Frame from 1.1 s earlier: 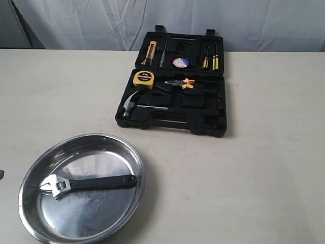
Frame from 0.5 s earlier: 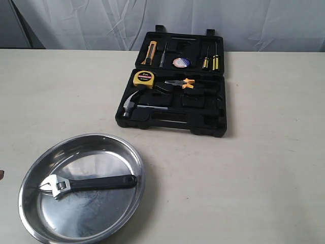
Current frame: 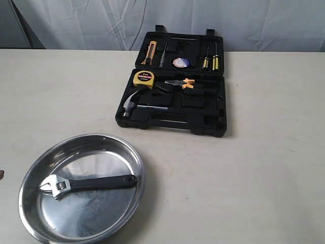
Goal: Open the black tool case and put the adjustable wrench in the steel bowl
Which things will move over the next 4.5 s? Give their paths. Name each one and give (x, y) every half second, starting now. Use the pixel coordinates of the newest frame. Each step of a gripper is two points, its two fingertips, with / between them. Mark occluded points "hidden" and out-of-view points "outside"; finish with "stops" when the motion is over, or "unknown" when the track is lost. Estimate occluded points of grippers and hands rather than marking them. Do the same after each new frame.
robot's left gripper: (4, 193)/(4, 193) (4, 193)/(4, 193) (4, 193)/(4, 193) outside outside stops

